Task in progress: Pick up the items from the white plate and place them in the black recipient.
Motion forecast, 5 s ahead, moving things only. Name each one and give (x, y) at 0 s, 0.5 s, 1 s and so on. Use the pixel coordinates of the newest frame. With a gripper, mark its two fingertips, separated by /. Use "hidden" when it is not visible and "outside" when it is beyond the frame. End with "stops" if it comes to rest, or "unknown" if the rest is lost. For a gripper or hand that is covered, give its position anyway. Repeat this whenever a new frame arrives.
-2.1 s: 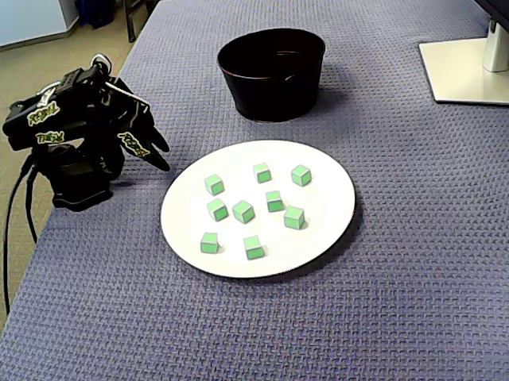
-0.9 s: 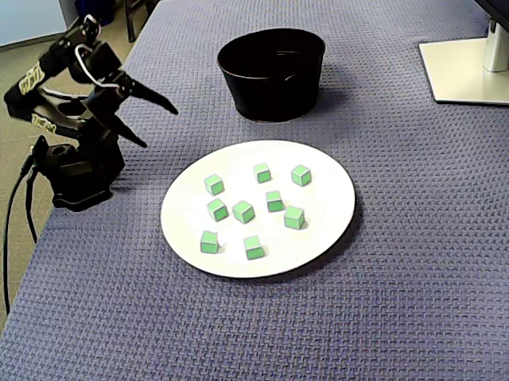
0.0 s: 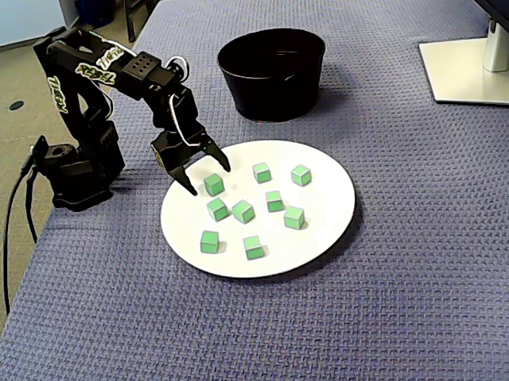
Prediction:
green cube: (214, 185) (210, 187) (231, 109) (252, 32) hidden hidden hidden hidden hidden hidden hidden
green cube: (262, 172) (262, 172) (262, 172) (262, 172) (262, 172) (262, 172) (262, 172) (262, 172) (262, 119) (262, 67) (262, 35)
gripper: (196, 198)/(220, 188) (205, 197)/(208, 195) (220, 70)/(222, 68) (253, 46)/(254, 44) (256, 51)/(276, 30) (239, 129)/(276, 122) (243, 176)/(276, 169) (246, 185)/(266, 179) (242, 170)/(245, 169) (249, 12)/(250, 9) (258, 67)/(260, 66)

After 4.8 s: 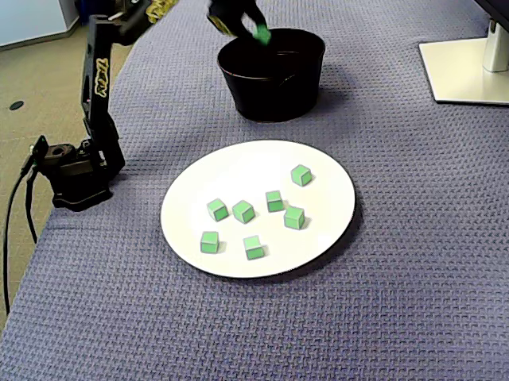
green cube: (217, 210) (217, 210) (217, 210) (217, 210) (217, 210) (215, 211) (217, 184) (238, 95) (258, 48) (252, 79) (255, 81)
gripper: (260, 51)/(261, 49) (257, 64)/(274, 43) (206, 89)/(242, 62) (188, 206)/(224, 191) (195, 216)/(225, 202) (204, 227)/(227, 215) (206, 222)/(209, 221) (247, 56)/(249, 54) (258, 60)/(259, 58) (255, 55)/(273, 30) (236, 161)/(259, 138)

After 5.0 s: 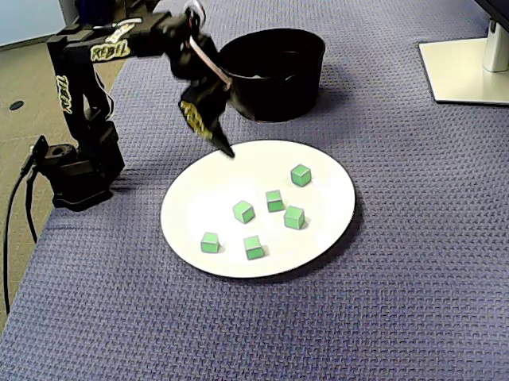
green cube: (243, 211) (243, 211) (243, 211) (243, 211) (242, 202) (246, 162) (260, 83) (268, 36) hidden hidden hidden
gripper: (236, 161)/(259, 138) (226, 208)/(254, 190) (225, 222)/(253, 205) (228, 231)/(251, 216) (235, 229)/(239, 227) (243, 135)/(245, 133) (257, 2)/outside (266, 51)/(277, 30) (208, 97)/(227, 74) (180, 226)/(204, 195) (207, 257)/(230, 226)

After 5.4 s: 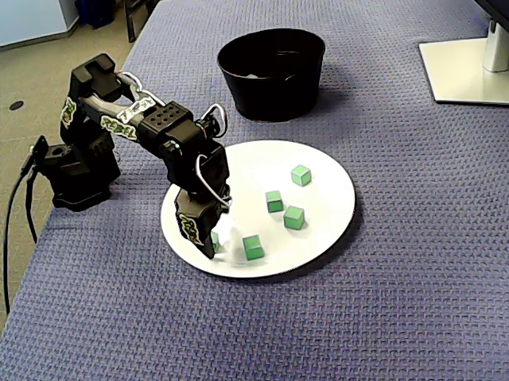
green cube: (209, 243) (222, 203) (231, 171) hidden (262, 75) hidden hidden hidden hidden hidden hidden
green cube: (274, 201) (274, 201) (274, 201) (274, 201) (274, 201) (274, 201) (274, 201) (274, 201) (274, 201) (270, 201) (256, 176)
gripper: (214, 262)/(231, 237) (211, 259)/(213, 257) (244, 129)/(246, 127) (268, 10)/(269, 7) (265, 56)/(279, 34) (236, 67)/(280, 26) (228, 182)/(283, 179) (238, 204)/(282, 200) (249, 212)/(280, 208) (253, 209)/(265, 207) (246, 201)/(249, 201)

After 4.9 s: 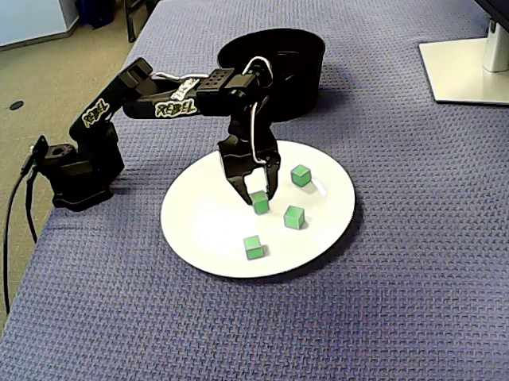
green cube: (260, 202) (239, 68) (266, 6) (292, 71) (291, 73) (289, 74) (289, 75) (289, 75) (289, 75) hidden (289, 75)
green cube: (301, 175) (301, 175) (301, 175) (301, 175) (301, 175) (301, 175) (301, 175) (301, 175) (294, 144) (275, 65) (254, 3)
gripper: (251, 206)/(254, 205) (232, 64)/(235, 62) (266, 17)/(266, 15) (262, 36)/(276, 7) (261, 114)/(302, 81) (271, 181)/(309, 158) (283, 185)/(310, 168) (289, 191)/(311, 178) (288, 189)/(290, 187) (265, 25)/(267, 22) (262, 37)/(263, 35)

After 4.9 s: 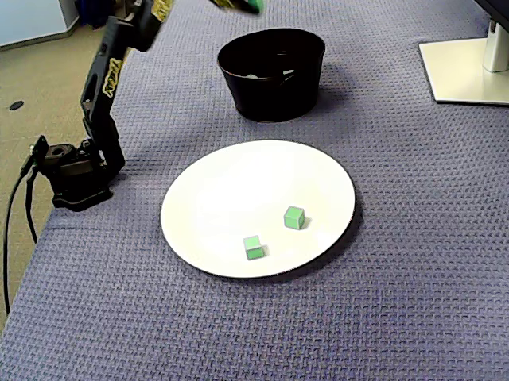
green cube: (253, 248) (253, 248) (253, 248) (253, 248) (253, 248) (252, 248) (249, 245) (238, 229) hidden (271, 75) (262, 78)
gripper: (260, 17)/(261, 15) (249, 48)/(255, 27) (213, 134)/(247, 113) (205, 240)/(240, 237) (238, 248)/(265, 245) (241, 249)/(261, 247) (238, 258)/(243, 258) (234, 190)/(237, 188) (260, 10)/(261, 7) (261, 64)/(276, 40) (284, 163)/(305, 135)

